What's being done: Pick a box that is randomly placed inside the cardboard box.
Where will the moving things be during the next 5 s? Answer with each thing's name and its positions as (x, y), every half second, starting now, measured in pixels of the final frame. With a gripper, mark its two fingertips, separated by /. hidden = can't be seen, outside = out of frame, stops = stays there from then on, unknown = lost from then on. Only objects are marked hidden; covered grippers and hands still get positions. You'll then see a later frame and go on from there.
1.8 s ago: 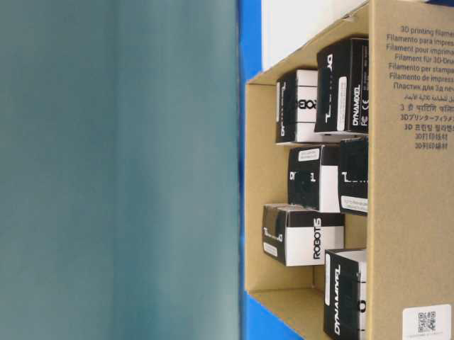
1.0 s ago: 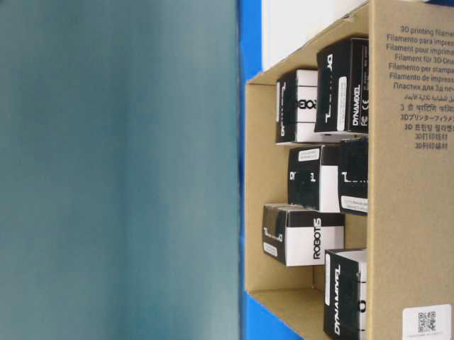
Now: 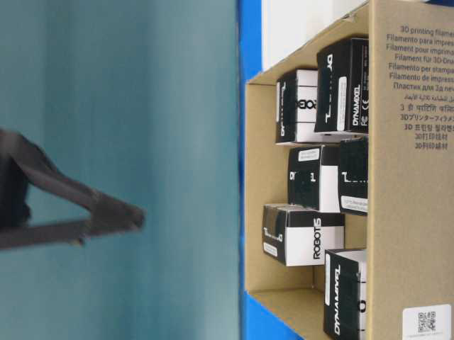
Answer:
black and white Dynamixel box: (363, 296) (363, 296) (363, 296) (363, 296) (363, 296) (363, 296) (348, 301) (236, 267) (119, 179) (135, 89) (192, 65)
open brown cardboard box: (362, 181) (362, 181) (362, 181) (362, 181) (362, 181) (362, 181) (363, 187) (364, 191) stops
black robot gripper: (143, 217)/(138, 222) (210, 263)/(203, 264) (273, 288)/(246, 279) (337, 302)/(294, 288) (377, 308)/(332, 291) (394, 307)/(358, 291) (381, 315)/(353, 298) (259, 276)/(241, 264) (131, 178)/(121, 178) (150, 87)/(140, 92) (211, 59)/(197, 69)

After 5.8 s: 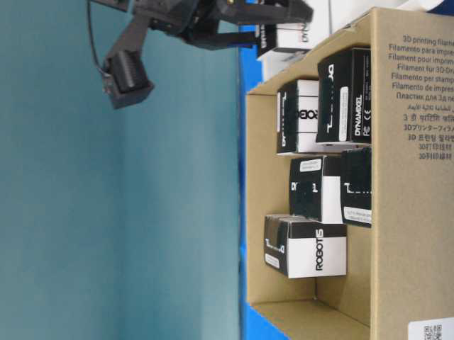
black robot gripper: (312, 13)/(292, 30) (315, 14)/(292, 31) (308, 18)/(283, 33) (246, 27)/(222, 38) (106, 28)/(96, 32) outside outside outside outside outside outside

